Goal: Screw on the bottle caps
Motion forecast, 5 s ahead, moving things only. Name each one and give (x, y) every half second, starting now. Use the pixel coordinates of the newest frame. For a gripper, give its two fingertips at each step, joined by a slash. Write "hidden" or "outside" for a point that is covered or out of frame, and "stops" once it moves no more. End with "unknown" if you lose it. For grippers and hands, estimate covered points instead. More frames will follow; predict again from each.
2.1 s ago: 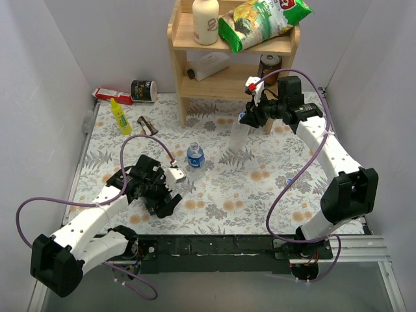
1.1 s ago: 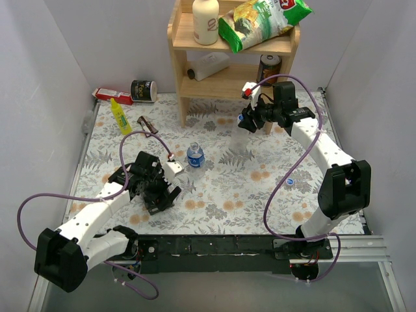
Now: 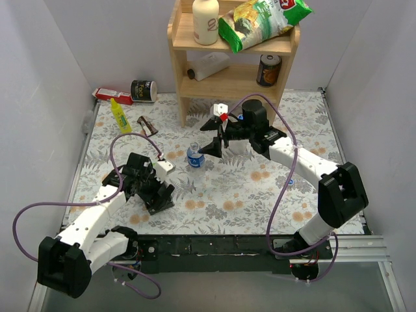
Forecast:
blue-labelled water bottle: (196, 160) (196, 160) (194, 154) (193, 149) (194, 146) (197, 146) (198, 150) (199, 158) stops
robot's left gripper: (150, 189)/(166, 204) (156, 178)/(172, 193) (172, 163)/(186, 178) (187, 158)/(199, 171) (192, 159)/(202, 172) (194, 160)/(201, 168) (200, 163)/(205, 172) (193, 172)/(198, 183) stops
robot's right gripper: (199, 150)/(200, 130) (191, 150)/(191, 139) (191, 134)/(192, 130) (193, 126)/(194, 123) (194, 123)/(195, 120) (196, 122)/(197, 120) (217, 118)/(224, 101) (289, 170)/(297, 162) (291, 182)/(296, 169) (288, 183)/(292, 172) (287, 183)/(290, 174)

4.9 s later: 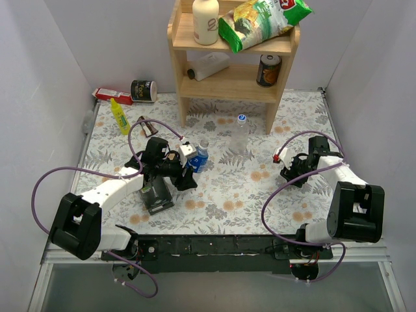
blue-labelled water bottle: (198, 160) (200, 164) (206, 177) (210, 183) (210, 184) (210, 184) (210, 184) (211, 184) (214, 189) (218, 187) (218, 187)
blue cap of labelled bottle: hidden hidden (289, 180) (289, 180) hidden hidden hidden hidden (262, 162) (239, 175) hidden
robot's left gripper: (192, 175)/(197, 185) (192, 175)/(198, 185) (203, 187)/(204, 200) (209, 187)/(210, 200) (205, 190)/(207, 202) (204, 192)/(206, 204) (204, 192)/(206, 204) (204, 191)/(206, 203) (209, 194)/(209, 207) (212, 191)/(212, 204) (212, 191)/(211, 204)
robot's right gripper: (288, 183)/(291, 174) (288, 183)/(290, 176) (266, 151)/(266, 145) (272, 170)/(274, 161) (279, 188)/(283, 178) (285, 184)/(290, 176) (285, 184)/(290, 177) (286, 185)/(289, 180) (257, 167)/(257, 159) (238, 179)/(236, 172) (234, 181)/(231, 174)

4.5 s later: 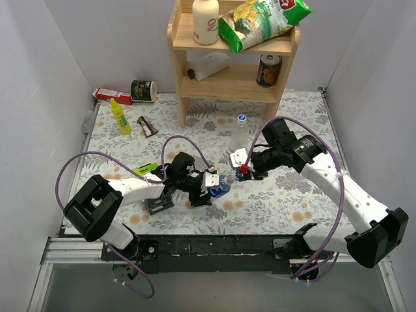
blue-labelled water bottle: (218, 187) (218, 187) (217, 188) (217, 187) (215, 185) (211, 182) (211, 179) (213, 171) (215, 162) (213, 157) (211, 156)
blue cap of labelled bottle: (239, 175) hidden hidden hidden hidden hidden hidden (219, 153) (218, 143) (216, 137) (214, 135)
robot's left gripper: (212, 191)/(212, 204) (212, 191)/(211, 204) (212, 190)/(211, 204) (211, 190)/(211, 203) (210, 189)/(212, 202) (207, 189)/(211, 201) (209, 187)/(213, 198) (214, 176)/(218, 188) (216, 173)/(221, 184) (215, 171)/(219, 181) (211, 167)/(216, 177)
robot's right gripper: (238, 180)/(236, 172) (234, 181)/(231, 174) (233, 182)/(229, 175) (233, 182)/(228, 175) (228, 178)/(226, 171) (218, 171)/(219, 166) (223, 171)/(229, 158) (221, 151)/(224, 132) (216, 156)/(214, 136) (215, 156)/(213, 136) (221, 155)/(222, 134)

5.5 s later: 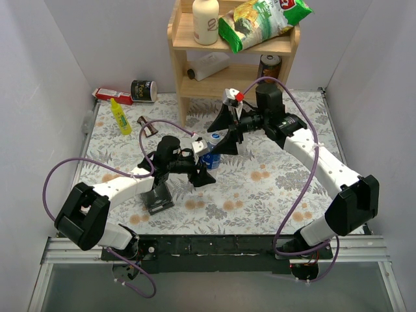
blue-labelled water bottle: (211, 157) (211, 156) (213, 160) (215, 163) (215, 161) (214, 159) (214, 168) (214, 174) (213, 174) (213, 174) (212, 170)
blue cap of labelled bottle: (215, 136) (216, 136) (219, 140) (222, 145) (222, 141) (220, 140) (226, 154) (228, 163) hidden hidden hidden
robot's left gripper: (212, 170)/(216, 180) (213, 169)/(217, 179) (210, 165)/(215, 174) (214, 176)/(216, 188) (214, 174)/(217, 185) (209, 166)/(214, 175) (204, 179)/(205, 191) stops
robot's right gripper: (210, 150)/(207, 131) (211, 155)/(210, 136) (223, 162)/(225, 140) (219, 152)/(219, 129) (221, 160)/(218, 138) (224, 162)/(222, 140) (231, 149)/(226, 125) (234, 171)/(224, 156) (231, 178)/(222, 168) (228, 174)/(222, 166) (227, 171)/(222, 164)

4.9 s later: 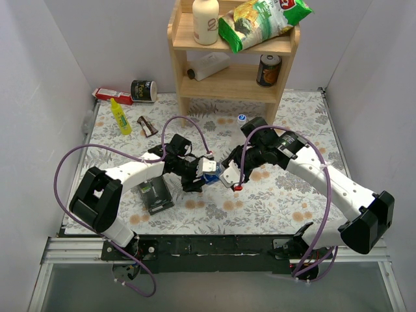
blue-labelled water bottle: (213, 174) (210, 161) (215, 164) (217, 172) (218, 173) (215, 165) (210, 164) (211, 167) (212, 169) (213, 168) (212, 160)
blue cap of labelled bottle: hidden hidden (230, 154) (232, 162) (231, 161) (226, 151) (220, 149) (222, 156) (224, 158) (224, 157) hidden
robot's left gripper: (203, 179)/(202, 191) (196, 165)/(200, 177) (201, 164)/(206, 177) (206, 181)/(208, 193) (209, 178)/(210, 191) (205, 171)/(209, 183) (201, 171)/(205, 182) (204, 172)/(204, 185) (205, 173)/(205, 186) (207, 173)/(207, 186) (203, 168)/(207, 180)
robot's right gripper: (227, 170)/(222, 164) (217, 153)/(216, 148) (212, 138)/(212, 137) (234, 169)/(229, 152) (231, 166)/(228, 157) (223, 155)/(223, 149) (229, 149)/(230, 128) (228, 165)/(223, 146) (224, 166)/(220, 152) (221, 163)/(219, 155) (218, 148)/(220, 144)

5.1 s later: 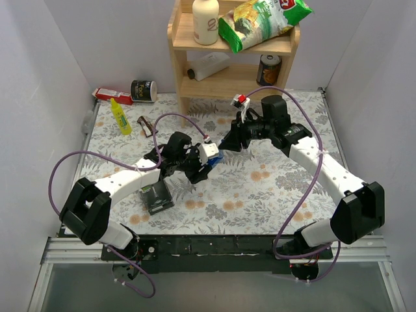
blue-labelled water bottle: (212, 158) (212, 155) (212, 155) (213, 154) (213, 144) (212, 145) (208, 155) (208, 160) (209, 160) (211, 157) (213, 155)
blue cap of labelled bottle: hidden (219, 139) (220, 139) (220, 137) (220, 127) hidden (218, 146) (220, 147) (221, 147) (221, 143) (222, 140)
robot's left gripper: (203, 166)/(208, 178) (207, 165)/(210, 177) (210, 166)/(211, 178) (211, 165)/(212, 177) (207, 154)/(215, 163) (195, 154)/(203, 163) (198, 166)/(199, 178) (203, 169)/(203, 181) (203, 168)/(203, 180) (204, 171)/(206, 183) (202, 163)/(210, 184)
robot's right gripper: (218, 146)/(221, 141) (222, 143)/(220, 129) (220, 145)/(218, 132) (218, 139)/(217, 133) (218, 122)/(222, 120) (221, 117)/(229, 109) (223, 143)/(220, 127) (220, 153)/(217, 141) (219, 151)/(217, 144) (218, 149)/(218, 143) (220, 140)/(220, 134)

